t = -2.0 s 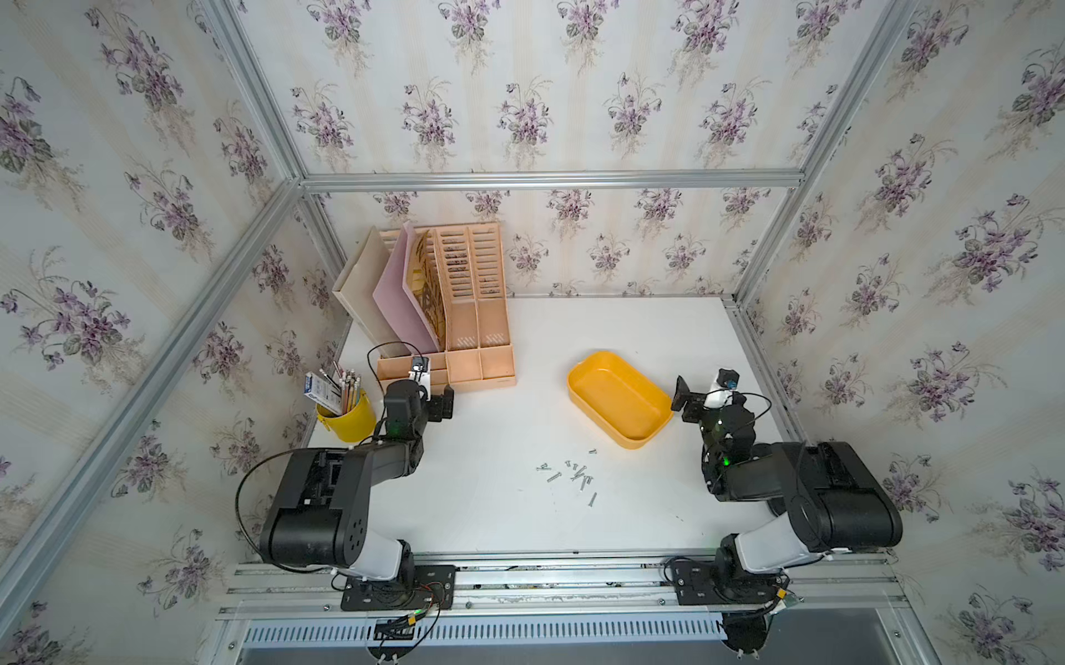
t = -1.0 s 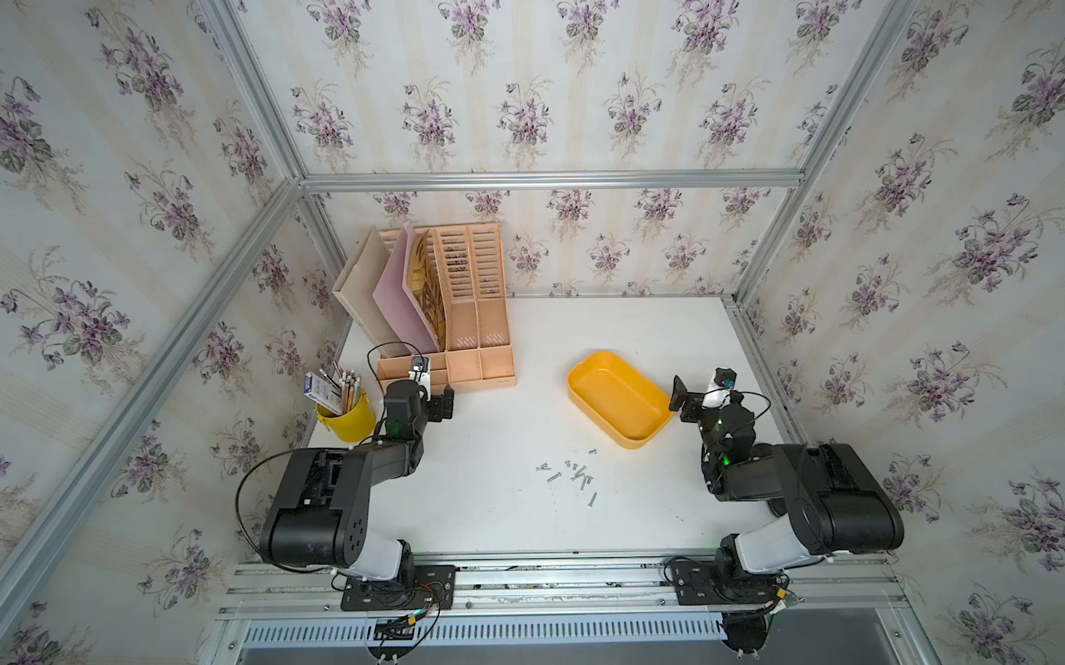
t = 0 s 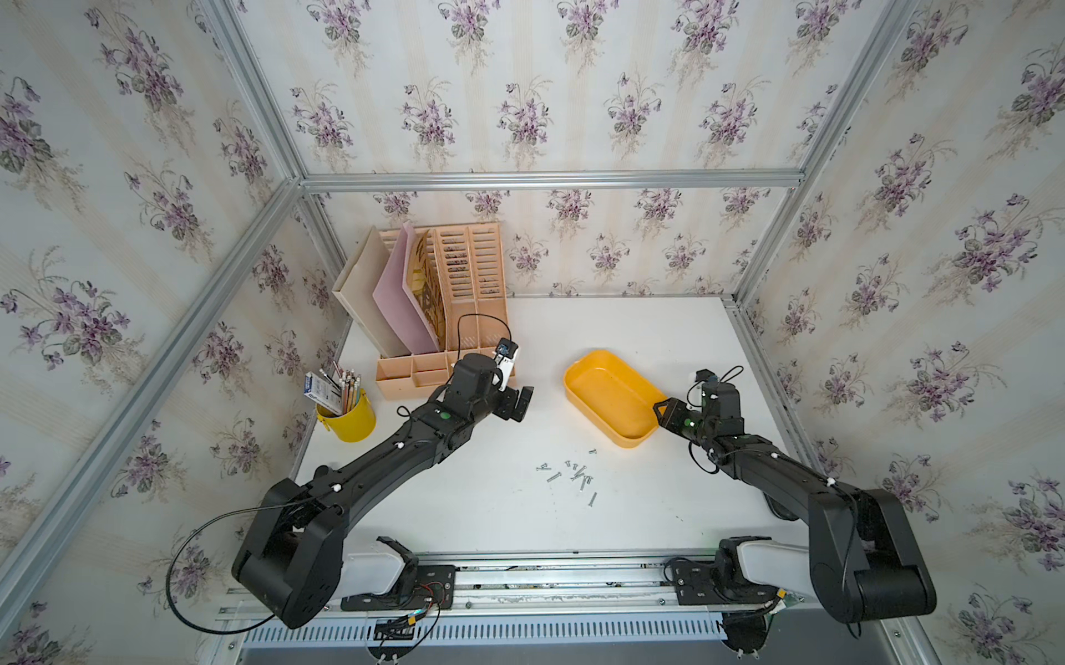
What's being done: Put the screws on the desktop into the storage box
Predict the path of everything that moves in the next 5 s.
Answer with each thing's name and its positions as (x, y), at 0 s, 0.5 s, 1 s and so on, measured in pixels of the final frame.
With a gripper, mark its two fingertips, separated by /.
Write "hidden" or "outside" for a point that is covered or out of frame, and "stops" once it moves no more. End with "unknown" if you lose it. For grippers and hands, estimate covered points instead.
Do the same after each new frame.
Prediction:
yellow storage box: (616, 397) (601, 400) (584, 404) (574, 406) stops
robot's left gripper: (495, 371)/(531, 388) (498, 380)/(534, 398) (496, 384)/(531, 402) (492, 393)/(527, 412) (491, 399)/(527, 416) (507, 440)/(539, 459) (542, 467)/(559, 484) (551, 478)/(559, 487) (552, 480)/(558, 487) (556, 479)/(558, 481) (558, 475)/(558, 476)
robot's right gripper: (656, 406)/(668, 412) (655, 398)/(658, 399) (630, 390)/(633, 390) (610, 385)/(615, 383) (609, 382)/(620, 379) (595, 450)/(606, 445) (589, 448)/(600, 444) (621, 414)/(632, 413) (621, 415)/(632, 413) (623, 406)/(634, 404) (625, 418)/(636, 416)

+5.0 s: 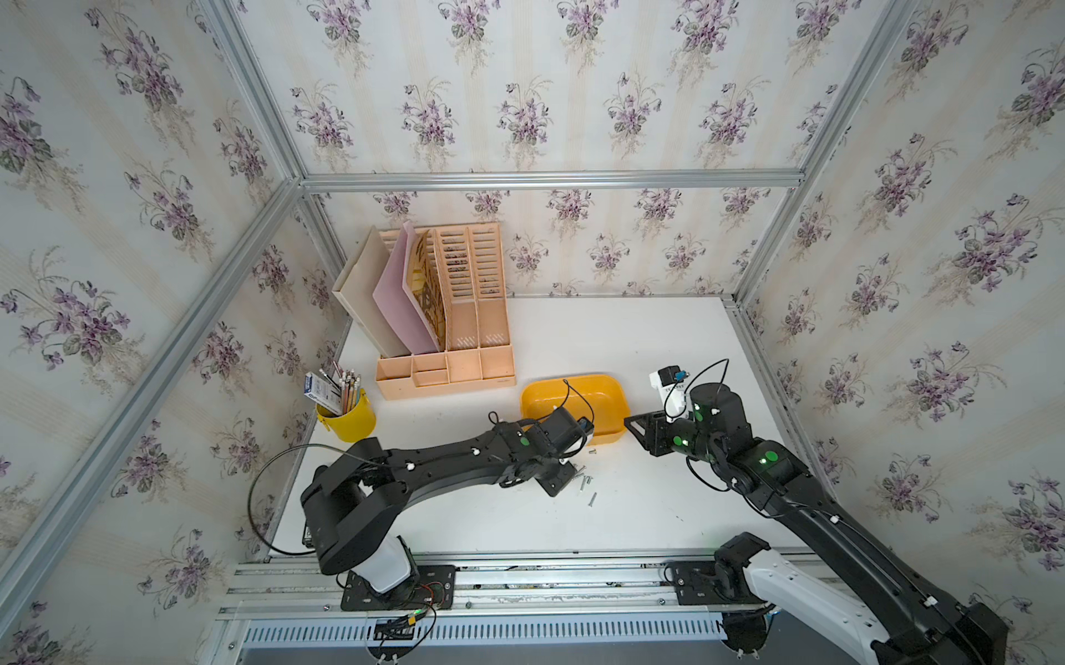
robot's left gripper: (560, 471)/(560, 471) (556, 408)/(557, 408) (555, 411)/(557, 412) (548, 417)/(554, 422) (545, 414)/(557, 424) (546, 405)/(560, 417) (547, 415)/(562, 427) (551, 467)/(568, 481) (565, 478)/(580, 489) (582, 483)/(592, 490) (576, 484)/(587, 492)
robot's right gripper: (625, 421)/(636, 419) (604, 453)/(614, 449) (594, 476)/(603, 471) (591, 482)/(601, 479) (589, 477)/(600, 473) (589, 475)/(595, 473) (588, 464)/(589, 464) (588, 421)/(589, 421) (585, 418)/(590, 416) (597, 402)/(604, 400) (602, 400)/(610, 398)

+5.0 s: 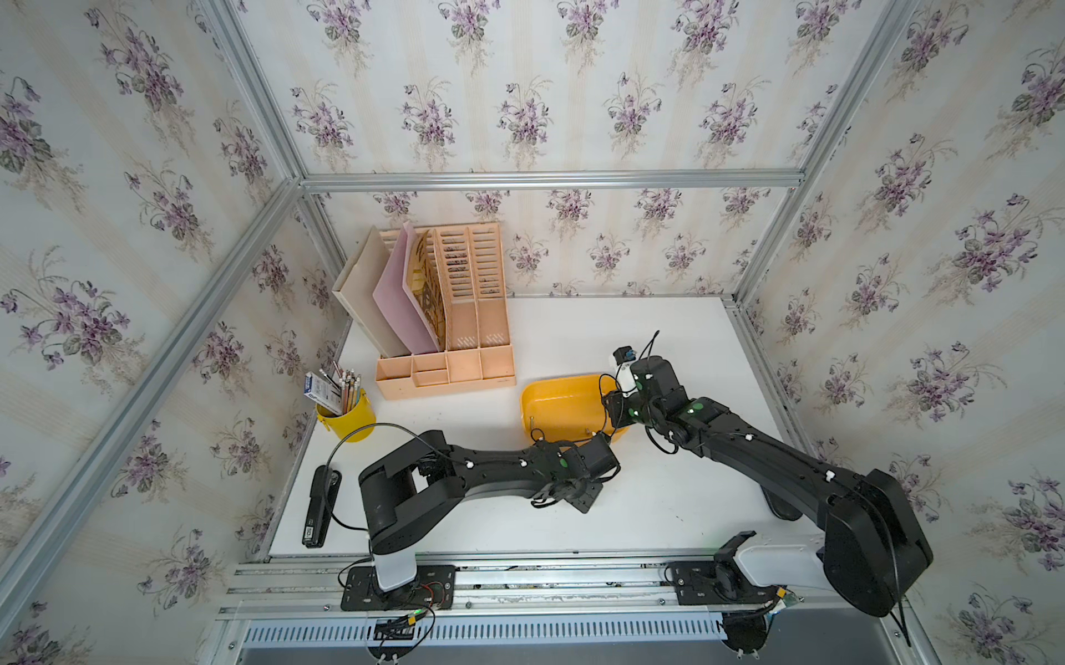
robot's left gripper: (576, 484)/(587, 492) (580, 482)/(587, 487) (585, 483)/(586, 483) (588, 447)/(588, 447) (561, 411)/(561, 411) (558, 423)/(559, 424) (553, 424)/(559, 429) (551, 418)/(559, 425) (545, 414)/(556, 422) (538, 409)/(550, 417) (519, 432)/(532, 438)
robot's right gripper: (602, 400)/(609, 398) (605, 398)/(614, 396) (613, 391)/(622, 389) (637, 407)/(648, 407) (607, 472)/(619, 471) (598, 494)/(609, 494) (592, 499)/(603, 498) (590, 497)/(599, 497) (589, 500)/(596, 499) (589, 498)/(591, 498) (588, 432)/(589, 431)

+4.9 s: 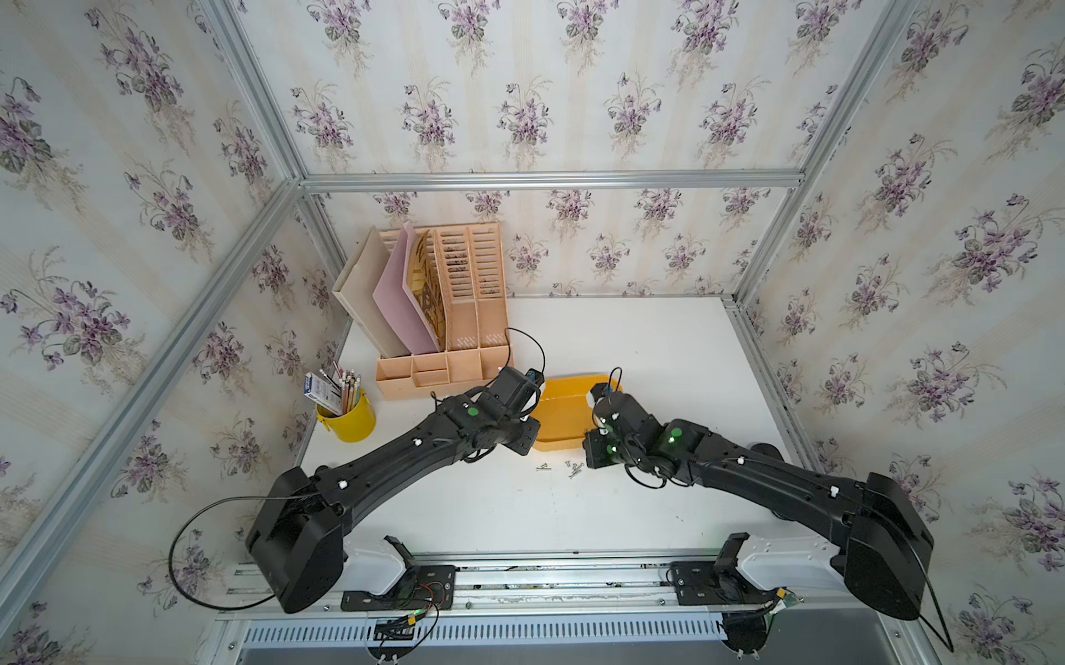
robot's left gripper: (521, 426)/(534, 433) (529, 469)/(542, 479) (536, 476)/(551, 489) (532, 471)/(550, 487) (532, 469)/(548, 484) (538, 466)/(552, 479) (540, 470)/(547, 477) (539, 476)/(544, 481) (547, 479)/(551, 483) stops
robot's right gripper: (585, 444)/(586, 443) (585, 407)/(586, 407) (582, 409)/(589, 408) (587, 405)/(595, 404) (591, 398)/(598, 397) (597, 399)/(605, 397) stops

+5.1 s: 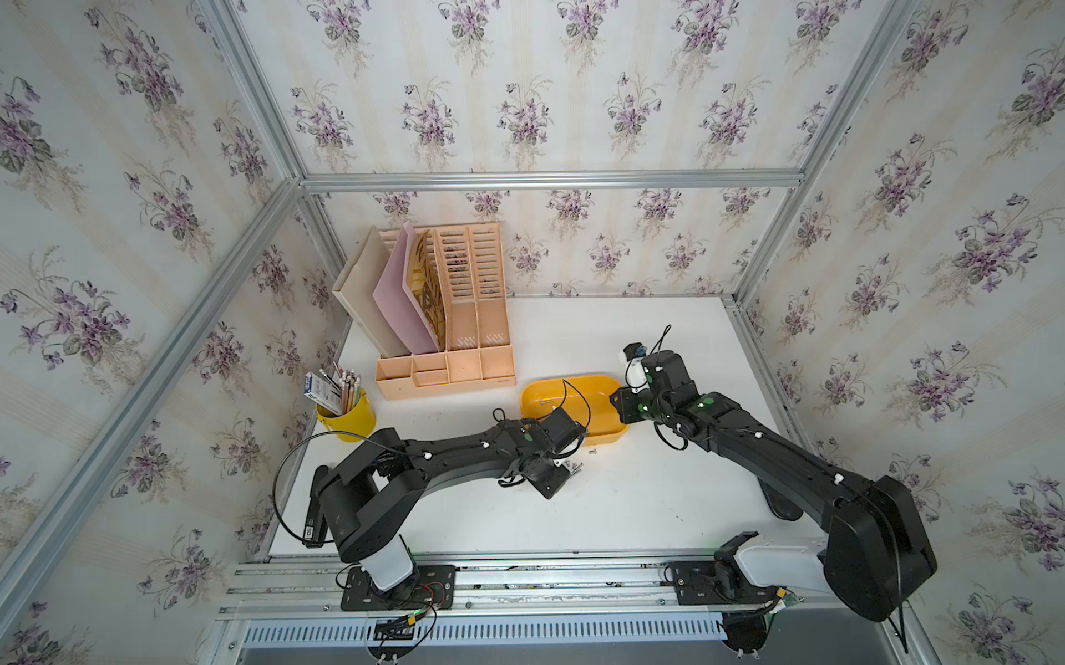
robot's left gripper: (552, 479)/(553, 479) (569, 430)/(569, 431) (565, 409)/(567, 411) (558, 415)/(565, 420) (543, 402)/(558, 411) (529, 410)/(544, 419) (525, 414)/(541, 423) (519, 411)/(536, 419) (518, 410)/(534, 418) (517, 410)/(534, 418) (509, 410)/(526, 418)
robot's right gripper: (610, 398)/(618, 397) (620, 403)/(628, 401) (601, 454)/(607, 451) (585, 476)/(592, 472) (575, 478)/(585, 469) (566, 474)/(576, 465) (567, 483)/(577, 475) (566, 484)/(573, 477) stops

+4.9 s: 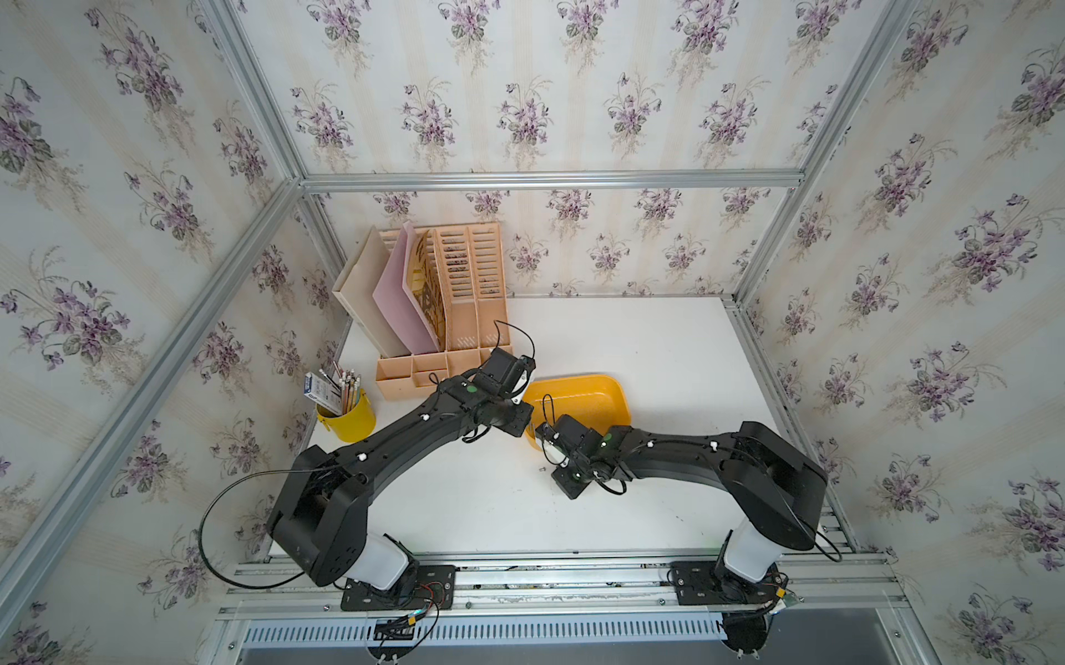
robot's left gripper: (511, 412)/(528, 420) (506, 410)/(524, 417) (512, 446)/(530, 453) (529, 465)/(544, 474) (530, 468)/(544, 478) (537, 465)/(550, 474) (537, 468)/(548, 476) (542, 471)/(545, 474) (544, 472)/(544, 472) (547, 445)/(549, 447) (524, 466)/(533, 471)
robot's right gripper: (565, 483)/(567, 482) (557, 464)/(558, 464) (580, 418)/(581, 417) (580, 420)/(584, 418) (582, 411)/(586, 409) (588, 403)/(592, 401) (590, 398)/(594, 396) (593, 398)/(597, 397) (595, 402)/(599, 400) (594, 420)/(598, 418) (569, 474)/(578, 465)

